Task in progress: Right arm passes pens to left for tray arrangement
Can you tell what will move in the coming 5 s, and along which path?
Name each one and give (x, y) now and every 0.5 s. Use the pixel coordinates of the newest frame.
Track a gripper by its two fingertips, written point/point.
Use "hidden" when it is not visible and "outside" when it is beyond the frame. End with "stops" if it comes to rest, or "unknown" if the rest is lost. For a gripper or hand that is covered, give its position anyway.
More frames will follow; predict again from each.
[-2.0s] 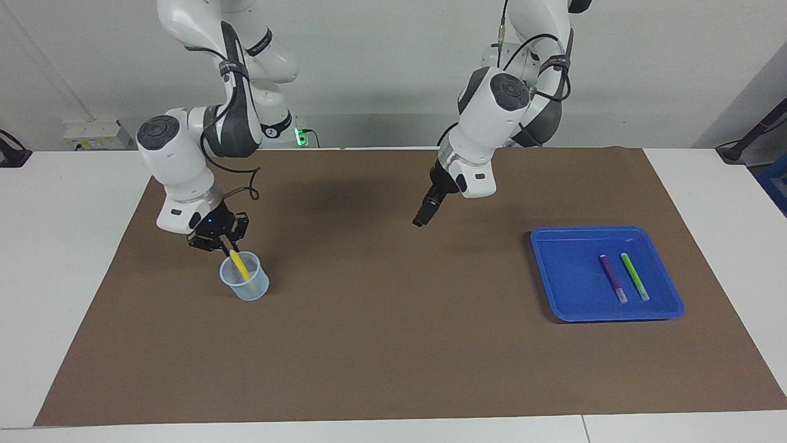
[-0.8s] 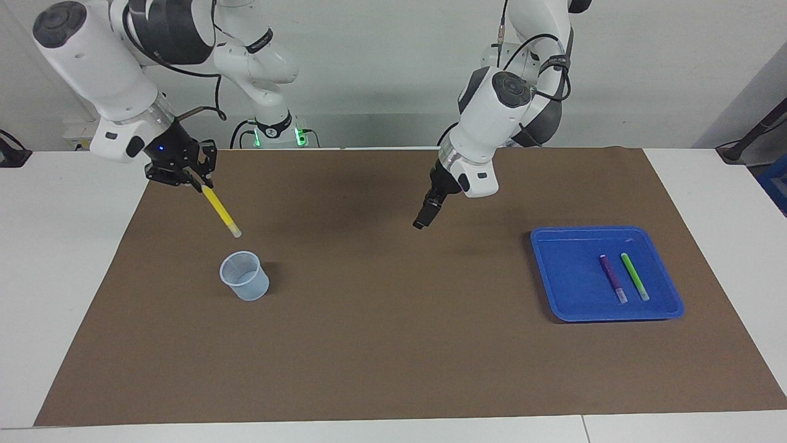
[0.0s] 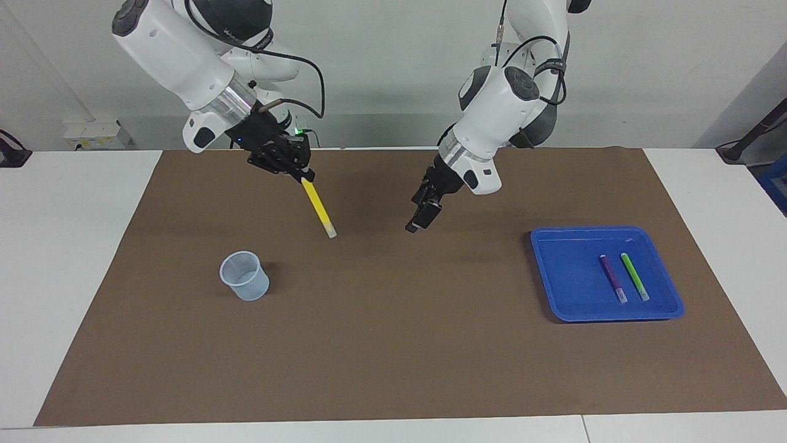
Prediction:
yellow pen: (318, 207) (356, 210) (363, 210) (364, 211) (366, 210) (368, 210) (379, 214) (418, 227) (468, 238) (532, 242) (571, 247)
robot's left gripper: (410, 230)/(415, 204) (393, 224)/(392, 199) (373, 216)/(372, 193) (362, 213)/(362, 198) (362, 211)/(362, 203) (363, 210)/(362, 206) (365, 212)/(365, 207) (396, 225)/(397, 221) (462, 240)/(464, 235) (536, 241)/(539, 237) (563, 242)/(568, 239)
robot's right gripper: (306, 180)/(313, 179) (347, 184)/(353, 183) (354, 184)/(361, 184) (356, 185)/(362, 185) (357, 185)/(364, 184) (356, 187)/(362, 186) (348, 187)/(366, 186) (284, 186)/(320, 184) (186, 194)/(228, 190) (157, 174)/(200, 173) (169, 172)/(212, 170)

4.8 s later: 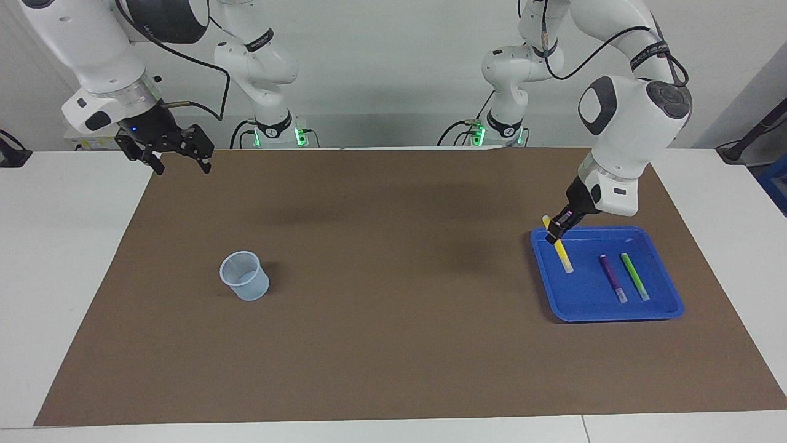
yellow pen: (558, 244) (586, 252) (599, 269) (599, 287) (600, 291) (598, 288) (595, 285) (590, 284) stops
robot's left gripper: (552, 242)/(556, 238) (581, 243)/(587, 241) (595, 260)/(602, 259) (591, 284)/(597, 283) (596, 285)/(602, 284) (590, 282)/(596, 281) (588, 280)/(594, 279) (583, 278)/(590, 277) (578, 277)/(594, 276) (583, 276)/(604, 273) (584, 251)/(617, 247)

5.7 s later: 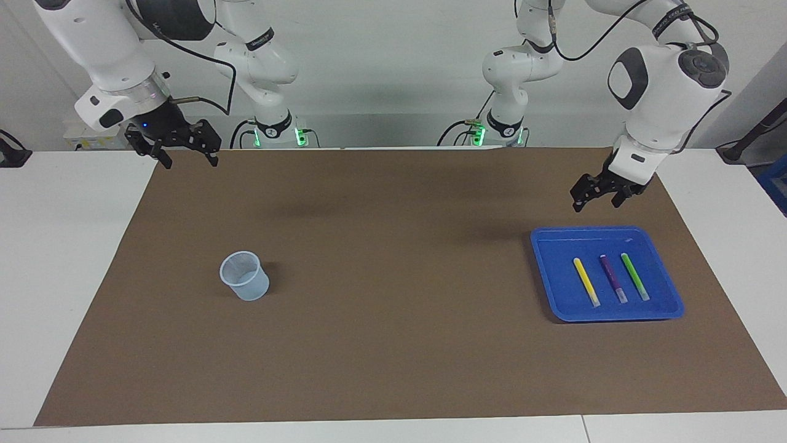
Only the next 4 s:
robot's left gripper: (579, 209)/(615, 205) (574, 186)/(611, 180) (568, 189)/(605, 183) (560, 190)/(597, 184) (563, 187)/(600, 181) (564, 182)/(601, 177) stops

